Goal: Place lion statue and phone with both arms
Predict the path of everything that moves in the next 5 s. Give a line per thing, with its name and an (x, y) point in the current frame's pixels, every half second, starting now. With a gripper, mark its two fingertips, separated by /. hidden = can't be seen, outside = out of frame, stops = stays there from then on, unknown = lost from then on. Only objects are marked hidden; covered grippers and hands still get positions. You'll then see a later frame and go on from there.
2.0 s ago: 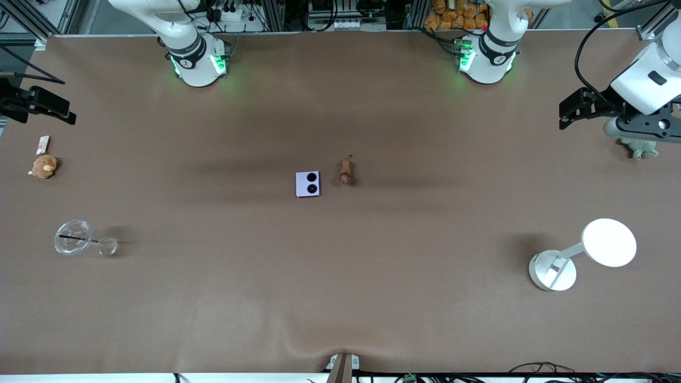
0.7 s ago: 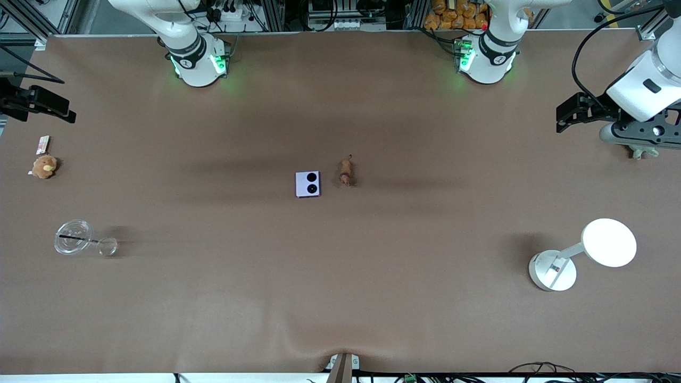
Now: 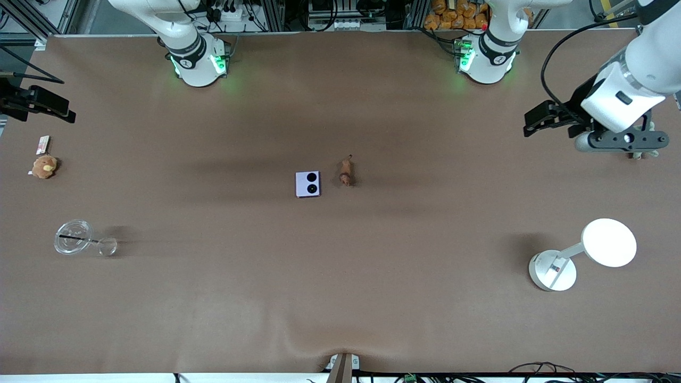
brown lion statue: (346, 171) (346, 171) (346, 171) (346, 171) (346, 171) hidden hidden hidden hidden (438, 246) hidden
robot's left gripper: (527, 135)/(568, 135) (489, 142)/(528, 142) (431, 151)/(469, 150) (381, 155)/(416, 152) (347, 161)/(378, 157) (330, 171)/(358, 166) (335, 176)/(357, 172) (337, 175)/(348, 173) (349, 205)/(360, 202) (423, 246)/(434, 240) (466, 257)/(478, 253)
robot's right gripper: (29, 117)/(73, 119) (30, 116)/(74, 118) (30, 116)/(74, 118) (30, 116)/(74, 117) (29, 115)/(73, 117) (29, 115)/(73, 117) (29, 115)/(73, 117) (31, 116)/(74, 118) (56, 133)/(97, 134) (83, 140)/(123, 138) (141, 167)/(176, 160)

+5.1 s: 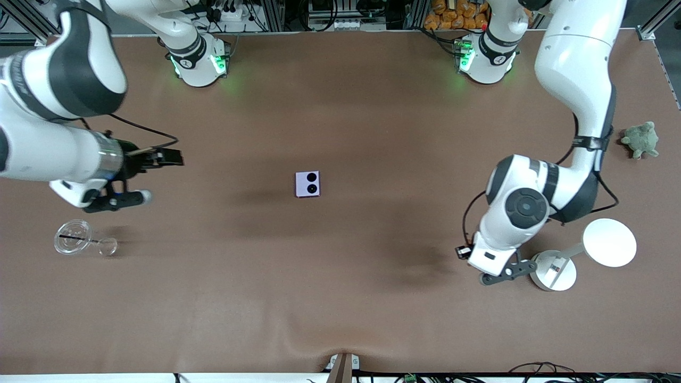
lavender folded phone: (308, 184) (308, 184) (308, 184) (308, 184) (308, 184) (308, 184) (308, 184) (304, 185) (272, 194) (226, 210) (180, 226)
robot's left gripper: (470, 257)/(482, 254) (495, 258)/(507, 256) (504, 252)/(516, 253) (502, 253)/(513, 254) (502, 259)/(522, 260) (507, 260)/(541, 262) (533, 221)/(574, 221) (559, 172)/(603, 172) (572, 139)/(618, 142) (578, 131)/(624, 134) (568, 121)/(612, 124)
robot's right gripper: (147, 168)/(182, 161) (205, 168)/(240, 168) (245, 176)/(276, 176) (276, 184)/(305, 182) (291, 184)/(319, 180) (290, 186)/(317, 182) (293, 186)/(319, 181) (296, 185)/(319, 181) (262, 190)/(286, 189) (169, 219)/(193, 219) (144, 230)/(168, 230)

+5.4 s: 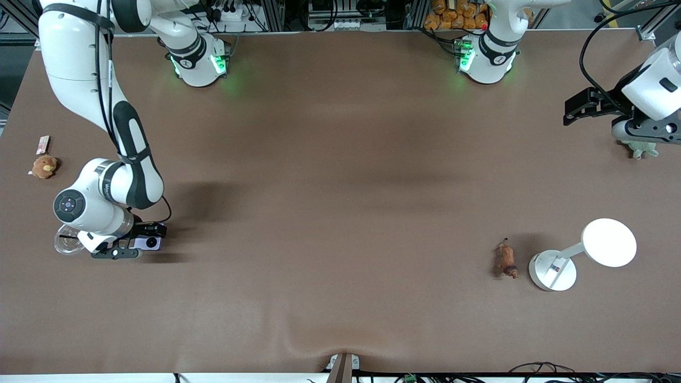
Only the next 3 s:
robot's right gripper: (137, 235)/(161, 235) (134, 247)/(163, 245) (112, 246)/(145, 239) (63, 223)/(102, 212) (13, 166)/(59, 154) (15, 124)/(57, 119) (24, 110)/(67, 107)

